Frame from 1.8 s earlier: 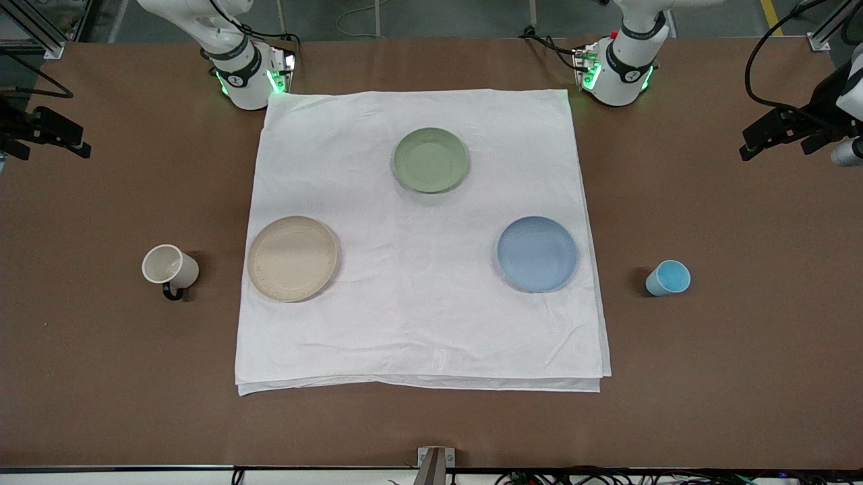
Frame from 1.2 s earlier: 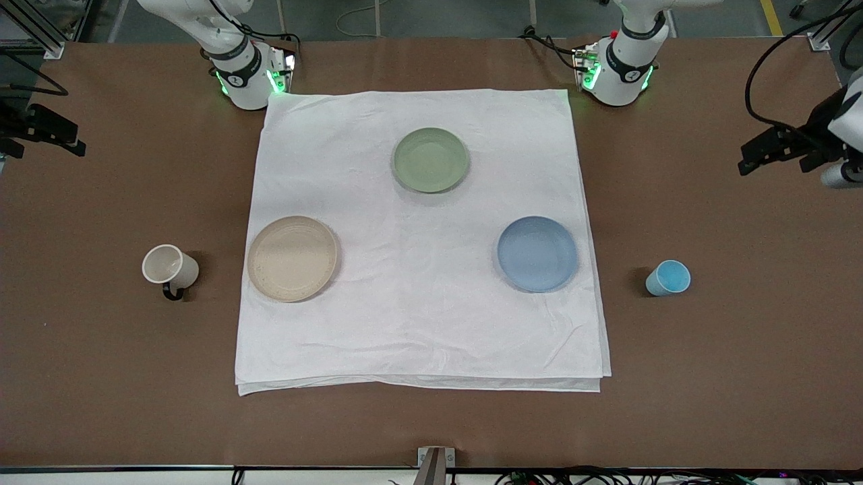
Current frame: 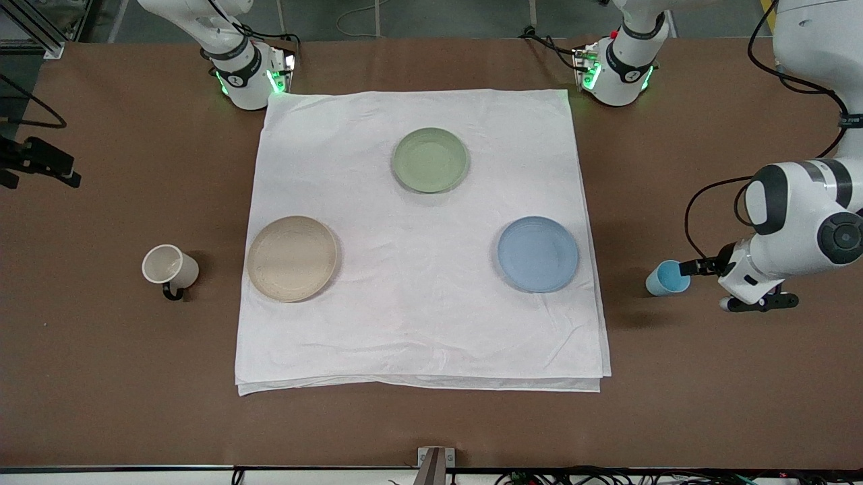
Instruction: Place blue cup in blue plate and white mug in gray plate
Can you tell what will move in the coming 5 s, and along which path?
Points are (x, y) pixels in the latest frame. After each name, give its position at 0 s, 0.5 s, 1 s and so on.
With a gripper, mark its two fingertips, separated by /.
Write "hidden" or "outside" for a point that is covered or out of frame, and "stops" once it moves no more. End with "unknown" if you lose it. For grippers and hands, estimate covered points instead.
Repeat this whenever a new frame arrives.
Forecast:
blue cup: (667, 279) (667, 279) (662, 277) (626, 268) (589, 259) (540, 247) stops
white mug with black handle: (170, 269) (170, 269) (170, 269) (170, 269) (170, 269) (169, 268) (165, 268) (189, 281) (225, 257) (262, 233) (295, 218)
robot's left gripper: (684, 272)/(723, 269) (674, 279)/(703, 276) (686, 283)/(690, 283) (682, 284)/(684, 284) (601, 257)/(603, 257) (549, 242)/(550, 242) (550, 249)/(566, 245) (645, 260)/(687, 242) (753, 228)/(806, 218) (775, 201)/(835, 197) (753, 167)/(809, 163)
robot's right gripper: (20, 183)/(77, 182) (48, 240)/(96, 242) (105, 278)/(146, 279) (141, 288)/(179, 286) (151, 290)/(187, 288) (165, 288)/(187, 287) (174, 289)/(177, 289) (184, 287)/(187, 287) (222, 266)/(225, 266) (256, 228)/(259, 229) (293, 211)/(296, 211)

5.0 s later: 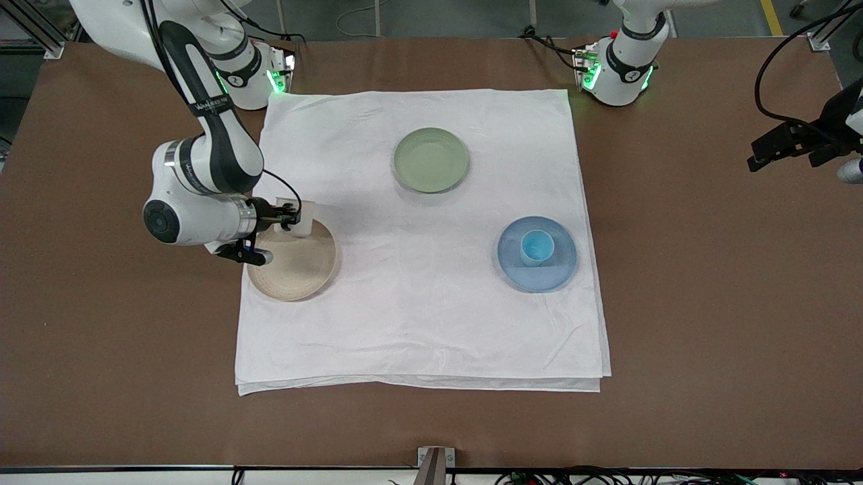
white mug with black handle: (295, 218) (280, 230) (278, 236) stops
robot's left gripper: (752, 166)/(808, 162) (741, 164)/(797, 161) (741, 165)/(796, 162) (722, 168)/(778, 168) (719, 168)/(775, 167) (703, 162)/(759, 161) (711, 161)/(767, 159) (717, 162)/(773, 159) stops
robot's right gripper: (293, 211)/(296, 212) (277, 242)/(280, 243) (268, 266)/(291, 273) (232, 290)/(267, 296) (118, 299)/(162, 299) (66, 262)/(112, 264) (55, 257)/(103, 258) (45, 234)/(96, 234) (59, 202)/(109, 200) (41, 169)/(95, 167) (35, 166)/(90, 163)

